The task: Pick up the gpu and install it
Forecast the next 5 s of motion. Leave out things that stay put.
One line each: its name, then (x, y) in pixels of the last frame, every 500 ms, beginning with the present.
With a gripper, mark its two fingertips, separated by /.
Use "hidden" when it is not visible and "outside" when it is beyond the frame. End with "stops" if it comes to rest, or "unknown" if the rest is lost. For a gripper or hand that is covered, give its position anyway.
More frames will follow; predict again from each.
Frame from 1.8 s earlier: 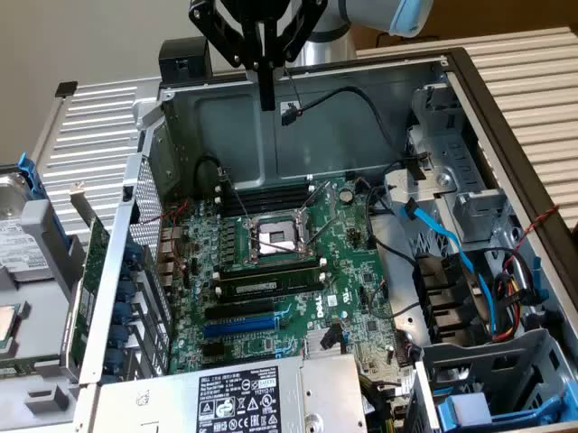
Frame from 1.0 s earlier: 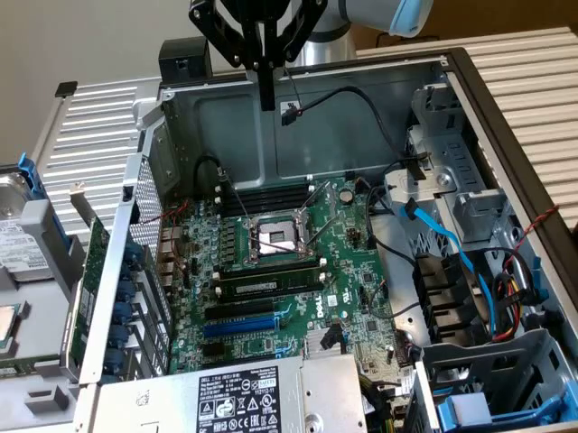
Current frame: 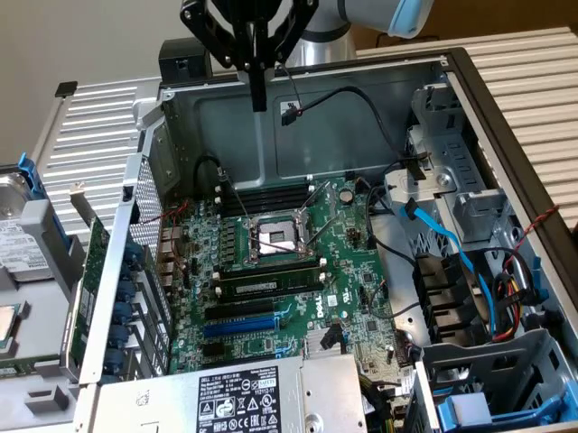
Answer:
black two-finger gripper: (256, 110)/(264, 109) (235, 113)/(242, 112) (218, 116)/(225, 115) (208, 120)/(215, 119) (198, 124)/(205, 123) (188, 128)/(195, 127) (176, 130)/(183, 129) (163, 132)/(170, 130) (151, 134)/(158, 132) (143, 133)/(150, 131) (141, 130)/(149, 128)

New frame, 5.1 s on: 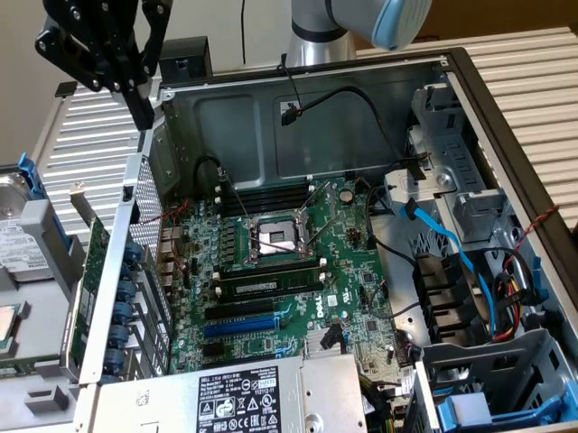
black two-finger gripper: (141, 129)/(149, 127) (139, 128)/(147, 125) (126, 129)/(133, 126) (107, 132)/(115, 130) (89, 138)/(97, 135) (72, 145)/(79, 142) (54, 153)/(61, 150) (35, 160)/(43, 157) (25, 172)/(32, 169) (18, 184)/(25, 180) (18, 188)/(26, 185)

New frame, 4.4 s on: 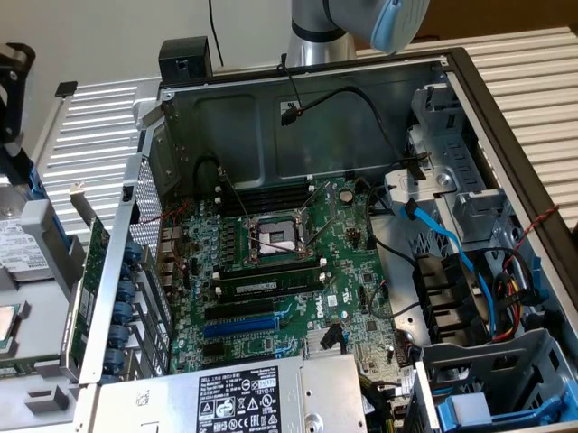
black two-finger gripper: (18, 183)/(25, 180) (18, 187)/(26, 184) (19, 192)/(26, 188) (19, 196)/(26, 192) (20, 201)/(27, 197) (23, 208)/(30, 204) (26, 215)/(33, 212) (29, 223)/(37, 219) (30, 231)/(37, 227) (29, 238)/(36, 234) (30, 239)/(37, 236)

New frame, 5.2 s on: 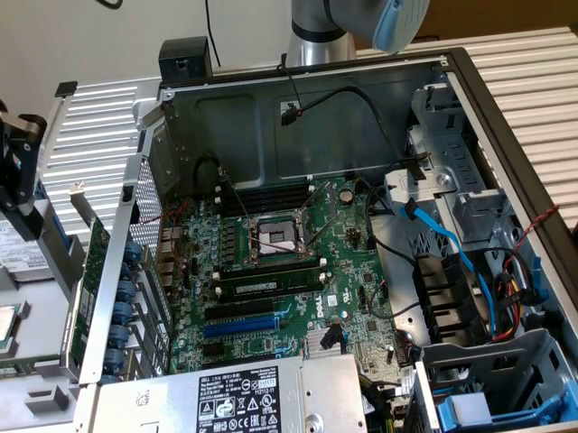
black two-finger gripper: (30, 240)/(37, 236) (34, 244)/(41, 240) (38, 247)/(46, 244) (42, 251)/(50, 247) (41, 256)/(54, 251) (33, 263)/(62, 251) (24, 267)/(67, 251) (24, 272)/(69, 254) (25, 282)/(70, 264) (27, 293)/(72, 274) (30, 305)/(74, 286)

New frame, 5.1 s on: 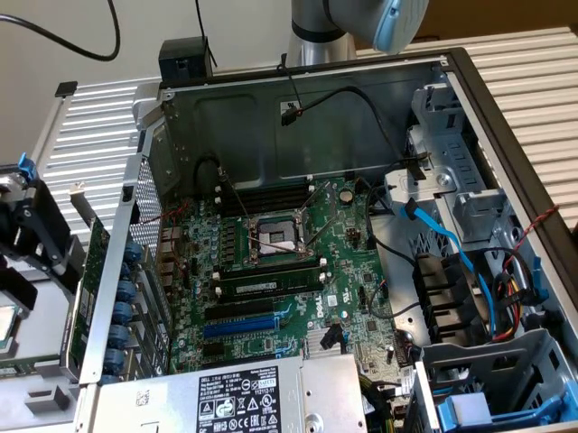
black two-finger gripper: (31, 308)/(75, 289) (32, 305)/(76, 287) (34, 303)/(77, 286) (35, 301)/(78, 285) (32, 302)/(75, 286) (29, 307)/(73, 291) (28, 314)/(72, 298) (33, 312)/(77, 298) (39, 310)/(81, 297) (44, 309)/(86, 295) (46, 311)/(87, 298)

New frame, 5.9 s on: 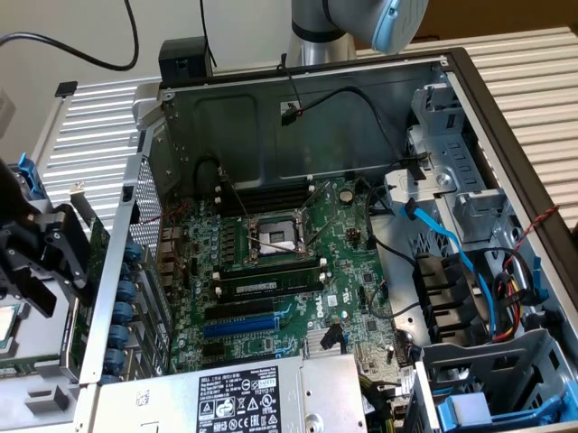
black two-finger gripper: (50, 315)/(89, 302) (53, 315)/(92, 303) (55, 317)/(93, 304) (57, 319)/(94, 307) (58, 321)/(94, 308) (58, 323)/(94, 309) (59, 324)/(95, 310) (60, 326)/(95, 312) (63, 326)/(94, 314) stops

